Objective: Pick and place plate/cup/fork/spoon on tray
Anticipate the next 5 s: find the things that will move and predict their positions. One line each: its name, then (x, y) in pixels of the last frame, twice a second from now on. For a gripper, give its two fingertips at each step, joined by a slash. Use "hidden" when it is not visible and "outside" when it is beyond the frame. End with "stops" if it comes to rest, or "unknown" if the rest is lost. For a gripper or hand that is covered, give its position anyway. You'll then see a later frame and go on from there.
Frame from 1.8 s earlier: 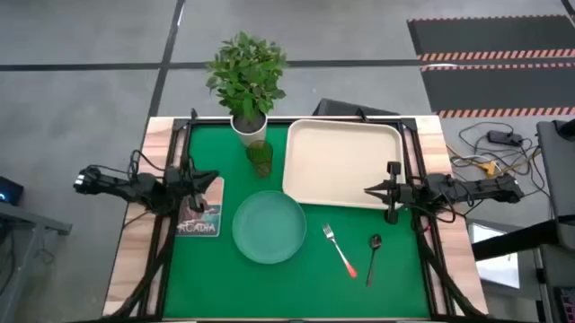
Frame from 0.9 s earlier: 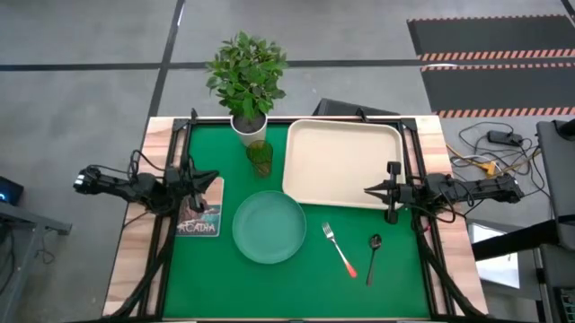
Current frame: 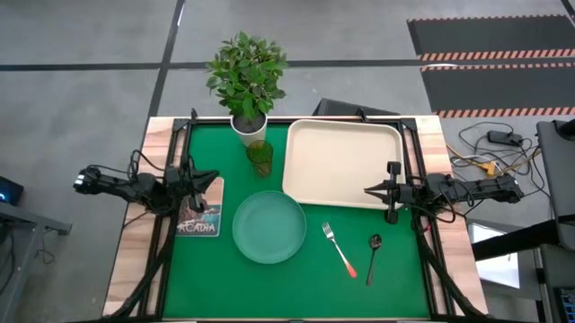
robot's left gripper: (221, 174)/(221, 174) (221, 174)/(221, 174) (215, 169)/(215, 169) (207, 163)/(207, 163) (236, 173)/(236, 173) (278, 218)/(278, 218) (270, 260)/(270, 260) (264, 263)/(264, 263) stops
robot's right gripper: (365, 191)/(365, 191) (366, 190)/(366, 190) (370, 185)/(370, 185) (373, 175)/(373, 175) (384, 176)/(384, 176) (390, 182)/(390, 182) stops

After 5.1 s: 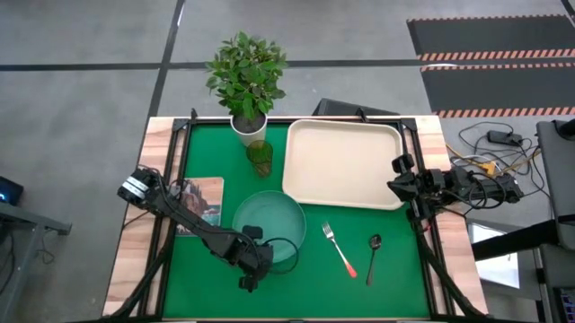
teal plate: (269, 227) (270, 228) (289, 216) (316, 193) (323, 179) (324, 168) (324, 157) stops
robot's left gripper: (261, 261)/(261, 263) (264, 263)/(264, 263) (279, 252)/(279, 252) (307, 229)/(307, 229) (324, 209)/(324, 209) (325, 194)/(325, 194) (327, 186)/(327, 186) (324, 182)/(324, 182) (324, 179)/(325, 183) (325, 179)/(326, 187) (327, 197)/(326, 205)
robot's right gripper: (387, 184)/(387, 184) (387, 184)/(387, 184) (388, 186)/(388, 186) (401, 193)/(401, 193) (407, 196)/(407, 196) (408, 197)/(408, 197) (407, 197)/(407, 197) (407, 197)/(407, 197) (407, 197)/(407, 197) (405, 198)/(405, 198) (382, 194)/(382, 194)

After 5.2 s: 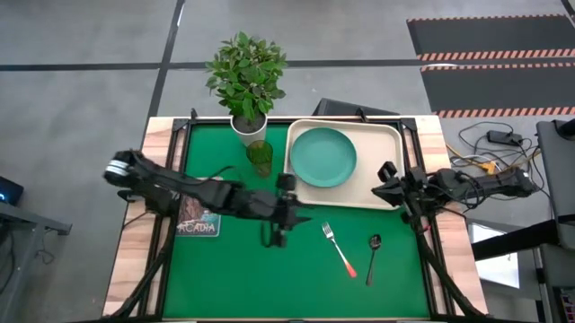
dark spoon: (373, 258) (373, 258) (373, 258) (373, 258) (373, 258) (373, 258) (373, 258) (370, 252) (356, 219) (359, 174) (370, 161)
robot's left gripper: (313, 208)/(312, 215) (285, 202)/(285, 209) (272, 199)/(271, 206) (271, 200)/(271, 207) (256, 197)/(256, 204) (244, 192)/(244, 199) stops
robot's right gripper: (370, 191)/(370, 191) (351, 203)/(351, 203) (332, 244)/(332, 244) (366, 257)/(366, 257) (373, 259)/(374, 259) (365, 262)/(374, 262) (368, 262)/(370, 262) (370, 261)/(370, 261) (347, 215)/(348, 215) (353, 163)/(353, 163) (369, 157)/(369, 157)

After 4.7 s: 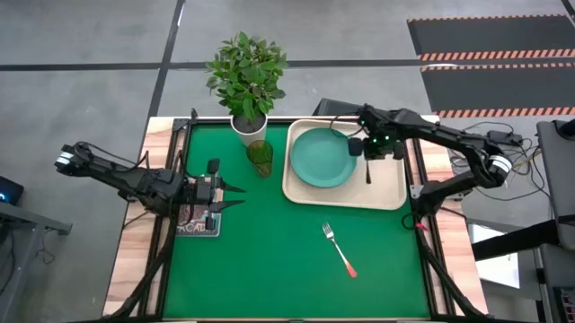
robot's right gripper: (363, 157)/(363, 157) (368, 159)/(368, 159) (365, 157)/(365, 157) (361, 160)/(361, 160) (359, 160)/(361, 160) (363, 159)/(369, 160) (352, 190)/(356, 190) (332, 241)/(334, 238) (329, 253)/(332, 247) stops

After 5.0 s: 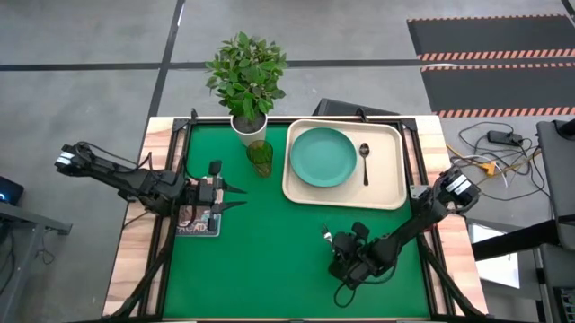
fork with orange handle: (339, 250) (341, 249) (345, 237) (359, 186) (374, 165) (381, 162) (383, 165) stops
robot's right gripper: (329, 252)/(333, 245) (329, 249)/(329, 248) (337, 230)/(337, 230) (354, 177)/(354, 177) (367, 159)/(367, 159) (375, 160)/(375, 160) (377, 161)/(377, 161) (374, 157)/(378, 157) (348, 151)/(352, 150) (319, 153)/(322, 150) (284, 159)/(288, 151)

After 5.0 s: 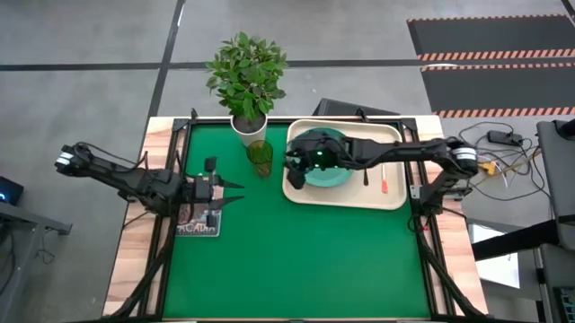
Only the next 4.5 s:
translucent green cup: (260, 159) (260, 159) (258, 158) (260, 158) (261, 158) hidden hidden hidden (370, 135) (370, 137)
robot's right gripper: (284, 159)/(288, 151) (268, 165)/(269, 154) (258, 161)/(259, 151) (259, 164)/(260, 155) (259, 161)/(259, 161) (277, 151)/(277, 151) (330, 119)/(330, 119) (362, 115)/(362, 115) (359, 121)/(359, 121) (359, 126)/(359, 126)

